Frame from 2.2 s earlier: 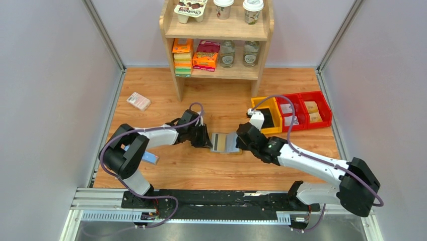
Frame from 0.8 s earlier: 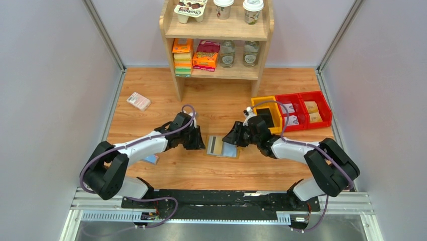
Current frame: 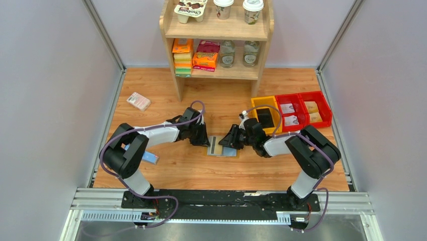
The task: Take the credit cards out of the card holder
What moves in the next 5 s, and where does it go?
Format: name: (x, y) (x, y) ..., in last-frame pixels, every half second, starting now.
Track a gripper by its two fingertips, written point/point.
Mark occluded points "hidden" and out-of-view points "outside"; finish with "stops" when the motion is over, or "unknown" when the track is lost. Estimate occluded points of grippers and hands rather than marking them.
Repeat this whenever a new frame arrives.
gold card with black stripe: (216, 146) (216, 146) (215, 146) (214, 146) (216, 148) (219, 150) (223, 151) (228, 152) (235, 147) (239, 140) hidden
robot's left gripper: (209, 146)/(210, 145) (208, 146)/(209, 146) (208, 146)/(209, 146) (207, 146)/(208, 146) (207, 146)/(207, 146) (207, 146)/(207, 146) (207, 146)/(207, 146) (207, 146)/(207, 146) (205, 146)/(206, 146) (194, 132)/(206, 131) (194, 121)/(204, 113)
robot's right gripper: (219, 143)/(222, 144) (218, 142)/(220, 142) (215, 145)/(216, 145) (211, 146)/(212, 146) (216, 149)/(216, 150) (218, 150)/(218, 150) (221, 152)/(221, 152) (229, 155)/(229, 155) (236, 156)/(236, 156) (238, 142)/(238, 142) (232, 135)/(232, 135)

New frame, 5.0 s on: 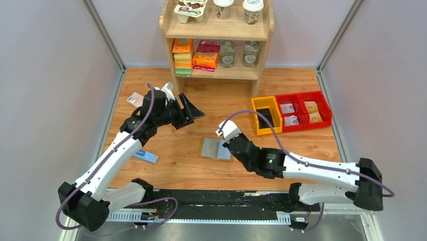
gold card with black stripe: hidden (214, 125) (207, 124) (207, 120) (208, 117) (210, 114) (210, 111) (219, 109) (279, 104) (311, 105) (318, 107)
robot's left gripper: (193, 121)/(204, 114) (201, 123)/(209, 114) (207, 121)/(207, 120) (207, 118)/(207, 118) (206, 115)/(206, 115) (207, 110)/(207, 110) (207, 108)/(207, 108) (203, 116)/(205, 109) (173, 119)/(188, 115) (152, 122)/(172, 121) (155, 124)/(175, 123)
robot's right gripper: (233, 135)/(233, 135) (220, 126)/(220, 126) (212, 127)/(212, 127) (209, 131)/(221, 121) (226, 127)/(242, 124) (213, 123)/(219, 124) (211, 112)/(212, 112) (220, 109)/(220, 109) (280, 106)/(280, 106) (317, 107)/(317, 107) (322, 103)/(322, 103)

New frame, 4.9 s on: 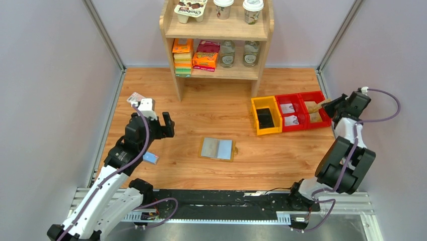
card holder: (217, 148) (217, 148) (217, 148) (217, 148) (217, 148) (216, 149) (210, 151) (209, 152) stops
gold card with black stripe: (319, 107) (316, 110) (315, 114) hidden (315, 116) stops
robot's left gripper: (153, 123)/(173, 122) (161, 126)/(180, 126) (163, 126)/(181, 126) (154, 128)/(174, 126) (152, 132)/(171, 131) (161, 140)/(179, 138) (172, 142)/(188, 141) (183, 143)/(194, 142) (196, 148)/(199, 147) (201, 152)/(203, 152) (201, 151)/(203, 151)
robot's right gripper: (324, 104)/(324, 104) (315, 105)/(316, 106) (318, 102)/(328, 114) (253, 104)/(271, 107) (202, 146)/(220, 138) (203, 153)/(218, 147) (200, 157)/(209, 149) (203, 155)/(210, 150) (204, 154)/(208, 152) (210, 150)/(216, 147) (228, 142)/(237, 139)

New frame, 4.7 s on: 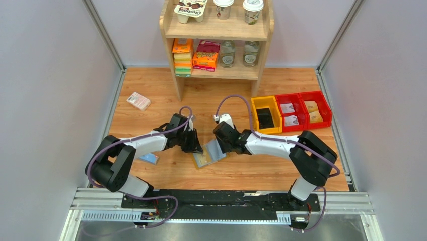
gold card: (203, 156) (201, 156) (199, 156) (200, 154) (202, 153) (203, 152) (207, 149) (210, 147) (215, 141) (221, 127) (222, 117)
robot's left gripper: (201, 152)/(203, 151) (198, 151)/(201, 151) (192, 149)/(194, 149) (193, 155)/(194, 155) (194, 155)/(194, 155) (194, 155)/(194, 155) (194, 155)/(194, 155) (194, 155)/(194, 155) (191, 151)/(194, 151) (194, 129)/(203, 127) (209, 118)/(213, 115)
robot's right gripper: (224, 146)/(232, 143) (215, 141)/(222, 137) (203, 155)/(208, 153) (202, 156)/(206, 154) (200, 152)/(201, 151) (196, 154)/(198, 154) (203, 149)/(204, 149) (209, 144)/(209, 144) (216, 140)/(216, 140) (226, 125)/(226, 125) (226, 115)/(226, 115)

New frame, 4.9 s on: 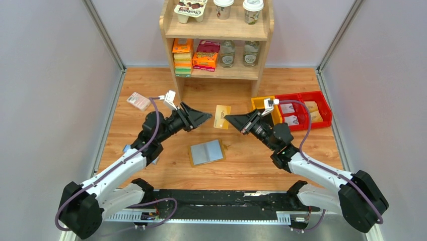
gold card: (222, 117) (220, 115) (218, 112) (222, 122) (223, 125) (256, 109) (310, 101) (317, 108) (315, 114) stops
robot's left gripper: (207, 117)/(212, 114) (219, 119)/(219, 119) (214, 118)/(214, 118) (216, 127)/(216, 127) (216, 131)/(216, 131) (185, 120)/(195, 124) (155, 127)/(173, 131) (150, 125)/(169, 128) stops
robot's right gripper: (226, 116)/(226, 116) (227, 113)/(227, 113) (235, 112)/(240, 110) (231, 122)/(233, 118) (227, 122)/(227, 122) (262, 104)/(262, 104) (317, 97)/(317, 97) (322, 101)/(322, 101) (315, 106)/(317, 107) (319, 94)/(336, 101) (248, 100)/(269, 97)

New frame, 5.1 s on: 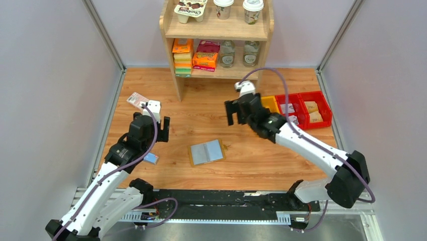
robot's left gripper: (147, 126)/(166, 128) (141, 125)/(161, 126) (141, 126)/(161, 127) (142, 126)/(162, 127) (143, 126)/(163, 128) (168, 134)/(182, 135) (188, 144)/(195, 142) (198, 144)/(204, 142) (209, 145)/(214, 143) (217, 148)/(221, 147) (207, 140)/(213, 140)
robot's right gripper: (230, 114)/(250, 109) (196, 158)/(212, 148) (195, 163)/(209, 153) (195, 163)/(209, 154) (197, 162)/(208, 154) (200, 157)/(203, 155) (202, 157)/(203, 156) (204, 158)/(206, 156) (204, 146)/(216, 139) (208, 147)/(211, 145) (203, 142)/(206, 140)

